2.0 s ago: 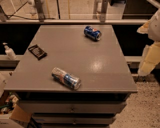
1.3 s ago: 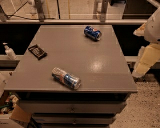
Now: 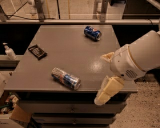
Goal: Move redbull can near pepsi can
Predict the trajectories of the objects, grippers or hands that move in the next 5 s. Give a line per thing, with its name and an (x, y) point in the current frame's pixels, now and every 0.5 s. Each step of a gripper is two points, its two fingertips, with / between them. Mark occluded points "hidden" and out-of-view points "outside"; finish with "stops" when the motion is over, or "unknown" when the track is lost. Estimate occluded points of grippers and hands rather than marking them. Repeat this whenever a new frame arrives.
silver and blue Red Bull can: (66, 79) (66, 79) (66, 79) (66, 79) (66, 79) (67, 78) (68, 76) (80, 70) (85, 66) (88, 63) (94, 55)
robot gripper with yellow fingers: (98, 103)/(101, 57) (93, 102)/(100, 58) (82, 100)/(95, 60) (71, 97)/(89, 62) (64, 96)/(84, 64) (64, 91)/(80, 67) (68, 84)/(75, 74) (78, 77)/(85, 68) (83, 74)/(90, 64) (86, 70)/(93, 61) (93, 62)/(99, 54)

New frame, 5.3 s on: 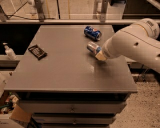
silver and blue Red Bull can: (98, 50) (99, 47) (100, 44) (101, 42) stops
robot gripper with yellow fingers: (97, 57)/(102, 49) (98, 53)/(104, 45) (100, 49)/(105, 42) (100, 47)/(105, 40) (100, 47)/(105, 40) (100, 47)/(105, 40) (100, 47)/(106, 40) (97, 51)/(107, 35) (96, 53)/(108, 34) (100, 50)/(114, 34) (108, 49)/(126, 34)

